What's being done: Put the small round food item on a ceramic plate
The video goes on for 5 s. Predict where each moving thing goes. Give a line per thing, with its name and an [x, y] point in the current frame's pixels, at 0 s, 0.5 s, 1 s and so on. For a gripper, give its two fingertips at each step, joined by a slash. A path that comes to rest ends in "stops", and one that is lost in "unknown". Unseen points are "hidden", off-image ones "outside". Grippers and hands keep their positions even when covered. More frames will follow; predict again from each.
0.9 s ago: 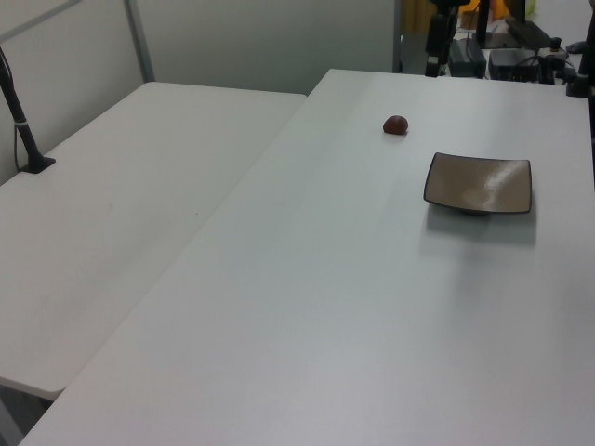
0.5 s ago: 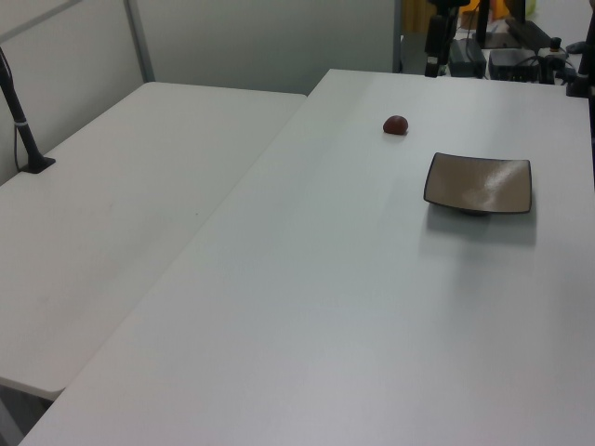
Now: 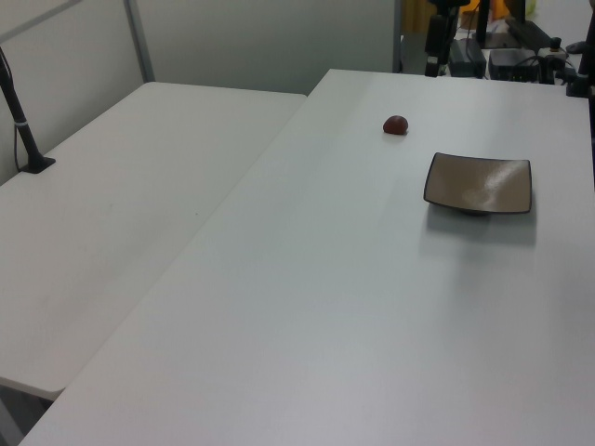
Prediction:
gripper: [442, 66]/[433, 79] [440, 72]/[431, 85] [414, 65]/[397, 75] [406, 58]/[384, 68] [395, 68]/[372, 77] [405, 82]/[385, 94] [408, 100]/[390, 114] [405, 108]/[390, 123] [404, 113]/[391, 127] [399, 118]/[391, 126] [396, 123]/[394, 126]

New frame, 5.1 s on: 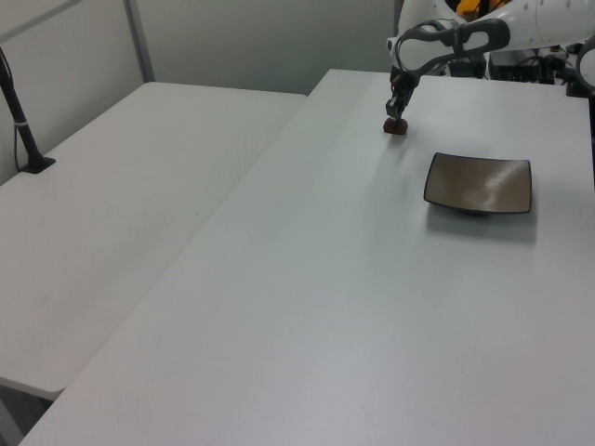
small round reddish-brown food item: [395, 125] [394, 107] [408, 76] [433, 81] [457, 121] [471, 155] [472, 177] [475, 190] stops
gripper: [396, 123]/[394, 126] [394, 105]/[392, 107] [407, 76]/[406, 78] [433, 79]/[433, 81] [455, 117]/[455, 119] [469, 153]/[469, 156] [473, 178]/[473, 181] [471, 185]/[472, 190] [468, 161]/[469, 181] [450, 111]/[451, 132] [447, 66]/[441, 80]

